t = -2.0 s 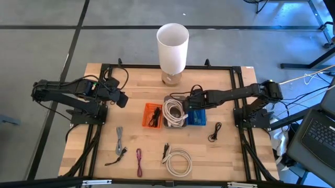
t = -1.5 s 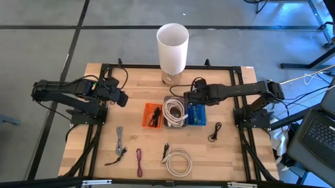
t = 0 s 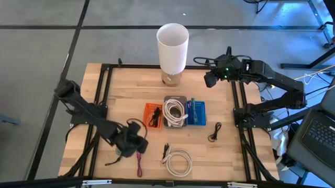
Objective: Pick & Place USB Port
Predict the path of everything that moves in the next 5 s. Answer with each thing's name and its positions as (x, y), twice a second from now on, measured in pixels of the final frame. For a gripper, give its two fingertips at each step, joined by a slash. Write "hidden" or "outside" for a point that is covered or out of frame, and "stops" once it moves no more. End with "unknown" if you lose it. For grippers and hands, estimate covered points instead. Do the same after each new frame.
short black USB cable: (118, 157) (118, 157) hidden hidden hidden hidden (143, 135) (151, 106) (152, 96) (153, 102) (155, 108)
robot's left gripper: (143, 139)/(146, 142) (122, 155)/(126, 159) (114, 160)/(118, 164) (117, 159)/(121, 163) (117, 159)/(118, 160) (127, 160)/(127, 160) (148, 139)/(149, 139) (153, 108)/(153, 109) (153, 97)/(154, 97) (156, 106)/(157, 106) (156, 109)/(156, 109)
robot's right gripper: (206, 73)/(211, 70) (206, 73)/(211, 70) (206, 73)/(211, 70) (205, 72)/(210, 69) (204, 75)/(209, 72) (204, 75)/(209, 72) (204, 75)/(209, 71) (204, 75)/(209, 71) (204, 75)/(209, 72) (204, 80)/(209, 77) (200, 80)/(204, 77)

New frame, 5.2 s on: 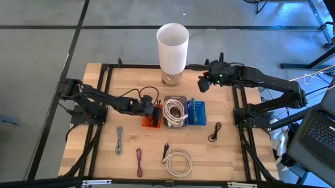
grey USB cable: (119, 141) (119, 141) (119, 141) (119, 141) (119, 141) (119, 141) hidden hidden (119, 141) (126, 131) (138, 116)
robot's left gripper: (159, 111)/(159, 111) (160, 113)/(161, 114) (160, 107)/(163, 109) (139, 116)/(141, 117) (125, 140)/(127, 141) (114, 137)/(116, 137) (120, 133)/(122, 133) (116, 144)/(119, 144) (117, 143)/(122, 144) (118, 142)/(118, 142) (139, 124)/(140, 124)

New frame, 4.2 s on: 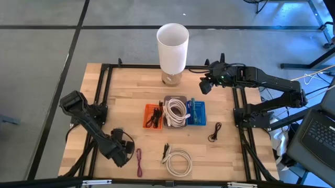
grey USB cable: (119, 141) (131, 125) (143, 109) (162, 97) (182, 91) (190, 90) (193, 91) (207, 93) (201, 105) (198, 110) (197, 110)
robot's left gripper: (117, 143)/(120, 143) (124, 141)/(124, 141) (141, 111)/(141, 112) (165, 96)/(165, 97) (183, 96)/(183, 96) (191, 96)/(191, 96) (190, 94)/(190, 100) (147, 86)/(153, 91) (132, 96)/(139, 99) (132, 98)/(139, 101) (132, 99)/(139, 102)
robot's right gripper: (200, 79)/(205, 75) (201, 79)/(205, 76) (189, 86)/(192, 82) (185, 91)/(185, 86) (184, 90)/(185, 85) (185, 89)/(185, 88) (187, 87)/(188, 87) (203, 90)/(203, 90) (196, 104)/(197, 104) (196, 106)/(197, 106) (197, 108)/(197, 107)

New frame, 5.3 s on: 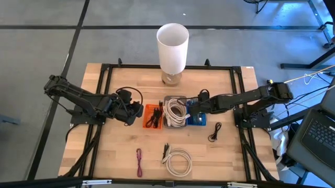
looped black USB cable: (215, 133) (215, 133) hidden hidden hidden hidden (214, 119) (204, 111) (189, 111) (174, 110) (170, 111)
robot's left gripper: (132, 99)/(139, 102) (132, 101)/(139, 104) (132, 99)/(139, 103) (132, 99)/(139, 103) (133, 100)/(139, 103) (133, 100)/(139, 103) (139, 102)/(145, 105) (165, 99)/(167, 106) (174, 104)/(171, 111) (176, 105)/(173, 112) (175, 110)/(175, 111)
robot's right gripper: (195, 106)/(198, 106) (198, 107)/(203, 105) (208, 125)/(213, 125) (212, 131)/(219, 131) (211, 135)/(217, 135) (216, 134)/(217, 134) (215, 123)/(216, 123) (204, 115)/(205, 114) (189, 113)/(190, 111) (173, 114)/(174, 113) (171, 115)/(171, 114)

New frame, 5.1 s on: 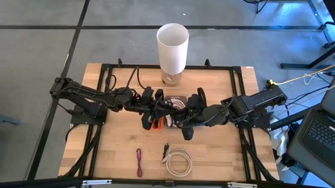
looped black USB cable: (170, 111) (169, 110) (153, 98) (153, 111) hidden hidden (156, 113) stops
robot's left gripper: (175, 110)/(175, 111) (174, 109)/(174, 110) (156, 96)/(156, 96) (154, 108)/(154, 108) (155, 113)/(155, 113) (155, 111)/(158, 113) (153, 109)/(159, 111) (149, 124)/(153, 128) (140, 155)/(145, 155) (134, 163)/(141, 163) (137, 161)/(143, 162)
robot's right gripper: (171, 115)/(171, 114) (182, 110)/(188, 101) (201, 100)/(209, 93) (207, 95)/(212, 90) (207, 95)/(212, 90) (207, 96)/(212, 91) (207, 96)/(212, 91) (207, 99)/(212, 93) (207, 98)/(212, 92) stops

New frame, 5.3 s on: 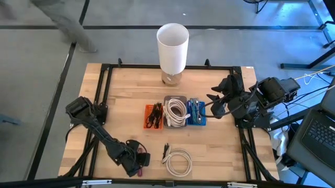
pink USB cable: (139, 162) (144, 158) (152, 147) (165, 114) (171, 101) (174, 101) (177, 102) (176, 103) (193, 100) (210, 102) (204, 109)
robot's left gripper: (139, 158)/(143, 158) (146, 156)/(147, 156) (155, 145)/(155, 145) (169, 108)/(169, 108) (174, 92)/(173, 92) (178, 98)/(178, 98) (178, 99)/(178, 100) (179, 98)/(178, 100) (175, 91)/(175, 99) (141, 87)/(146, 92) (134, 89)/(140, 93)
robot's right gripper: (207, 95)/(212, 89) (207, 95)/(212, 89) (206, 96)/(211, 90) (196, 102)/(199, 96) (185, 108)/(187, 100) (178, 105)/(181, 98) (174, 104)/(175, 101) (175, 104)/(175, 103) (193, 96)/(194, 96) (208, 103)/(209, 102) (203, 111)/(203, 111)

